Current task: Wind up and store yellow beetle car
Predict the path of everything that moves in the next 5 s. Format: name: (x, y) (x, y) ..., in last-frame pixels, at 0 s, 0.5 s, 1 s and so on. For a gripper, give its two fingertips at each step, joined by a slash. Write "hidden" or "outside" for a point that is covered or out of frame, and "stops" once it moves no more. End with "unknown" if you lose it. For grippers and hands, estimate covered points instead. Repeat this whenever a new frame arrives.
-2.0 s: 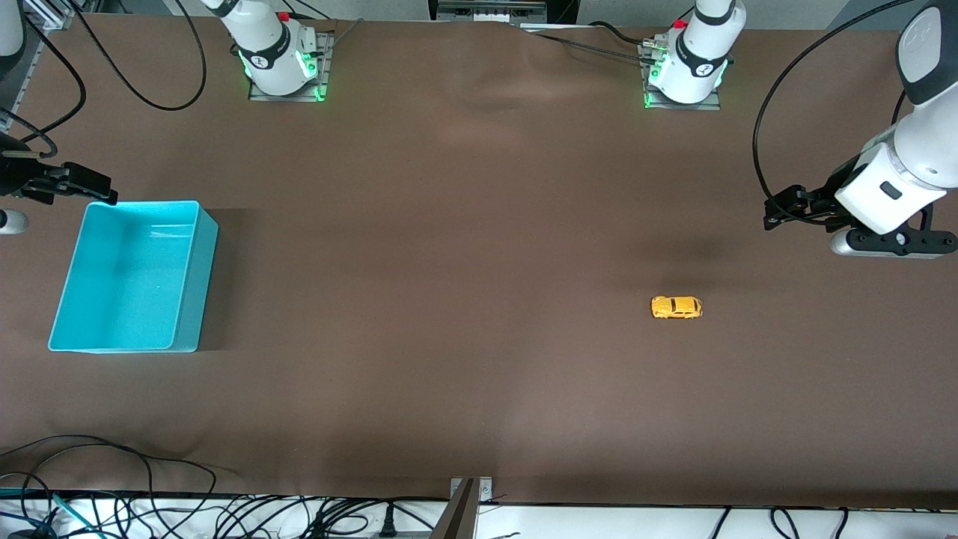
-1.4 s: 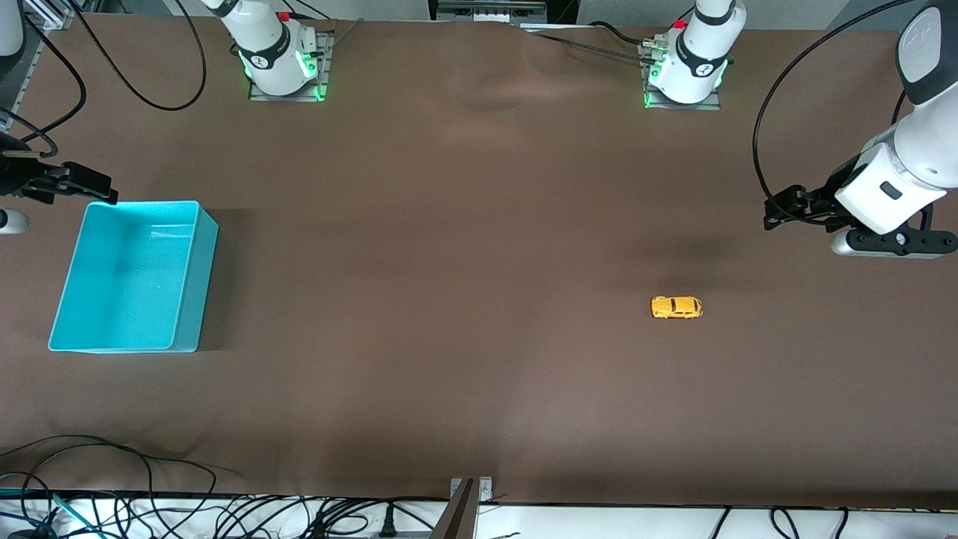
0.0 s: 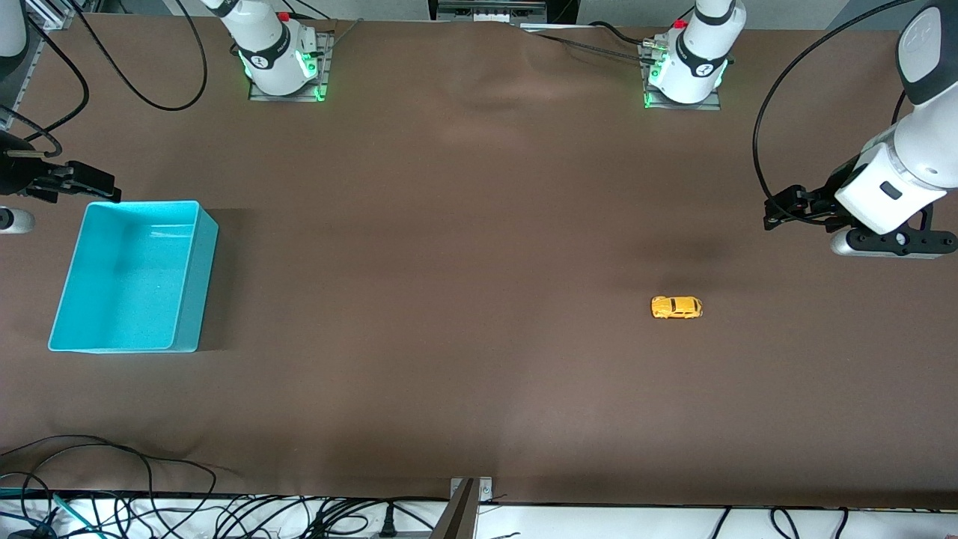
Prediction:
yellow toy beetle car: (677, 307) (677, 307) (677, 307) (677, 307) (677, 307) (677, 307) (677, 307) (677, 307) (680, 307) (683, 307) (699, 308)
robot's left gripper: (767, 224)/(824, 226) (767, 224)/(824, 226) (765, 221)/(822, 233) (753, 233)/(799, 264) (724, 288)/(749, 331) (694, 300)/(704, 342) (679, 289)/(684, 329) (679, 287)/(682, 320) (677, 298)/(678, 316) (675, 298)/(676, 317) (700, 300)/(702, 319)

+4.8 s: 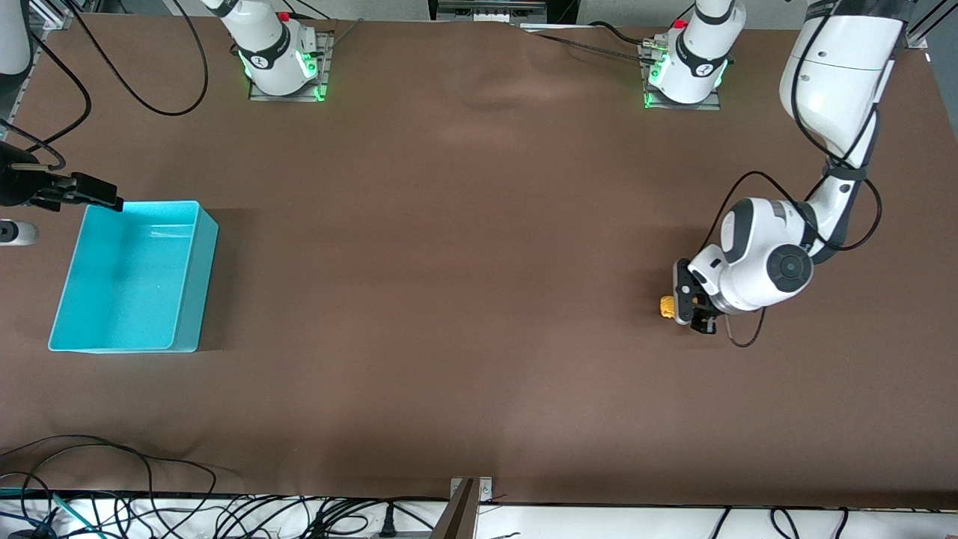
yellow toy beetle car: (686, 307) (729, 310) (759, 311) (760, 311) (756, 312) (674, 289) (549, 253) (416, 217) (279, 180) (142, 144) (94, 131)
robot's left gripper: (686, 299)/(687, 318) (731, 302)/(733, 320) (760, 303)/(761, 322) (763, 304)/(763, 322) (764, 305)/(764, 324) (755, 306)/(749, 343) (760, 293)/(753, 332) (761, 285)/(756, 326) (761, 275)/(762, 317) (771, 266)/(778, 310) (780, 265)/(796, 310)
robot's right gripper: (60, 205)/(116, 205) (61, 204)/(117, 204) (62, 204)/(118, 204) (61, 204)/(117, 204) (61, 204)/(117, 204) (48, 203)/(106, 203) (48, 196)/(107, 197) (67, 191)/(124, 189) (82, 179)/(137, 176) (105, 175)/(160, 169) (111, 176)/(165, 169)

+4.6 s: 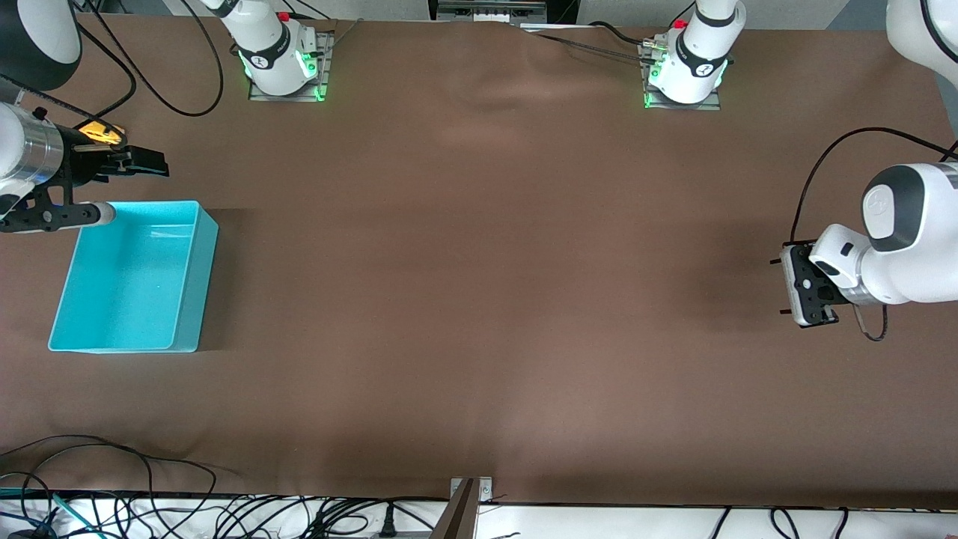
yellow toy beetle car: (102, 133) (90, 130) (79, 127) stops
robot's left gripper: (775, 265)/(784, 310) (776, 264)/(796, 310) (744, 262)/(773, 304) (713, 259)/(745, 299) (651, 246)/(686, 282) (617, 243)/(659, 270) (622, 260)/(665, 282) (645, 274)/(688, 294) stops
robot's right gripper: (107, 176)/(161, 170) (112, 176)/(167, 169) (103, 169)/(159, 161) (81, 149)/(136, 143) (55, 138)/(107, 126) (12, 149)/(62, 126) (13, 171)/(49, 137) (26, 172)/(50, 133) (28, 158)/(46, 119) (26, 145)/(42, 108) (27, 144)/(42, 108)

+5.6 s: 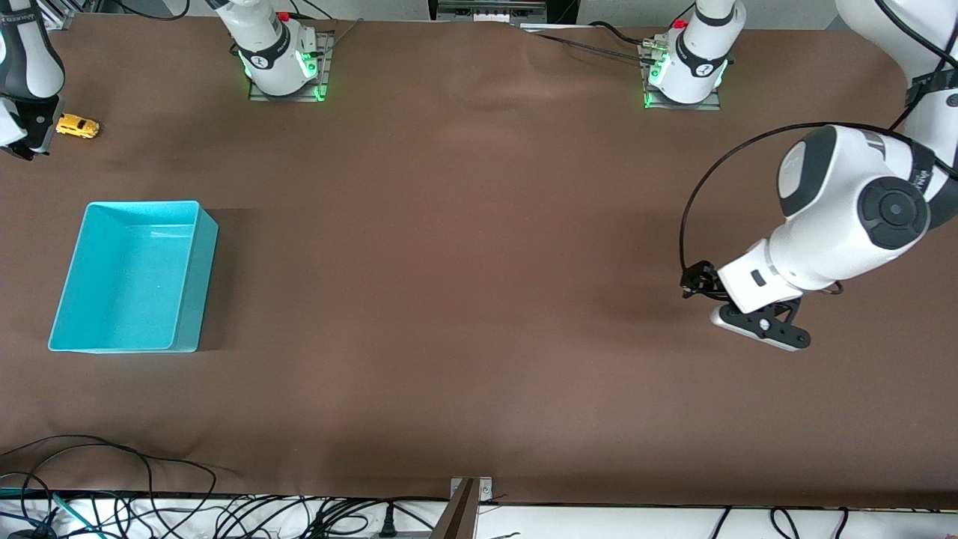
robot's right gripper: (46, 151)/(59, 117) (57, 158)/(69, 125) (66, 162)/(77, 128) (67, 160)/(78, 127) (73, 156)/(80, 132) (78, 144)/(78, 144) (71, 144)/(72, 139) (63, 148)/(68, 118) (65, 136)/(71, 101) (67, 136)/(73, 103) (73, 135)/(76, 114)

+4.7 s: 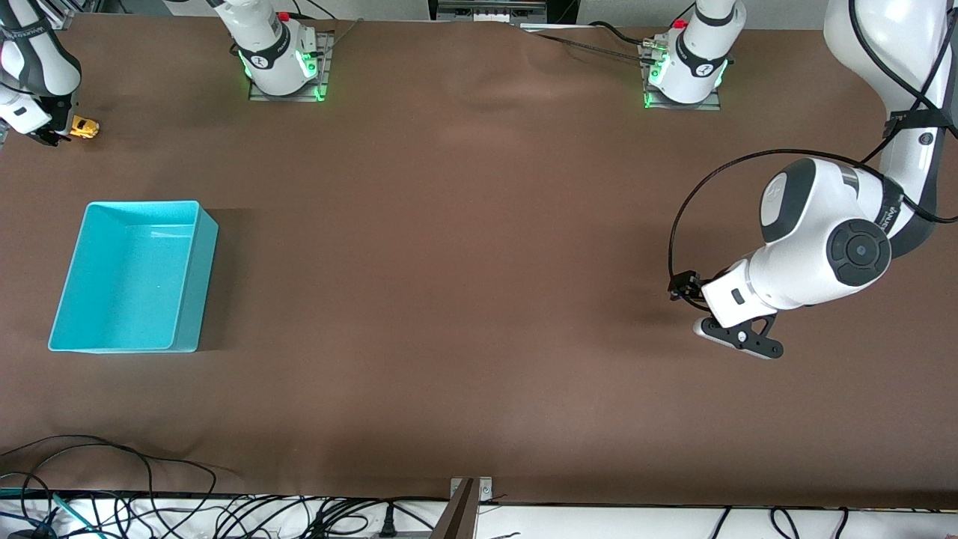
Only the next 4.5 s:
yellow toy beetle car: (75, 126) (75, 127) (74, 124) (53, 120) (35, 141) (50, 174) (83, 203) (106, 226) (120, 240) (134, 255)
robot's left gripper: (674, 295)/(719, 311) (674, 295)/(720, 311) (674, 295)/(719, 311) (670, 294)/(715, 311) (670, 294)/(715, 311) (666, 293)/(711, 311) (675, 298)/(721, 314) (718, 310)/(766, 320) (726, 305)/(773, 314) (746, 308)/(791, 314)
robot's right gripper: (68, 138)/(74, 105) (73, 133)/(76, 117) (73, 131)/(75, 115) (49, 128)/(51, 111) (29, 148)/(31, 129) (41, 182)/(45, 163) (75, 208)/(82, 189) (100, 236)/(107, 218) (114, 257)/(121, 239) (130, 264)/(137, 246)

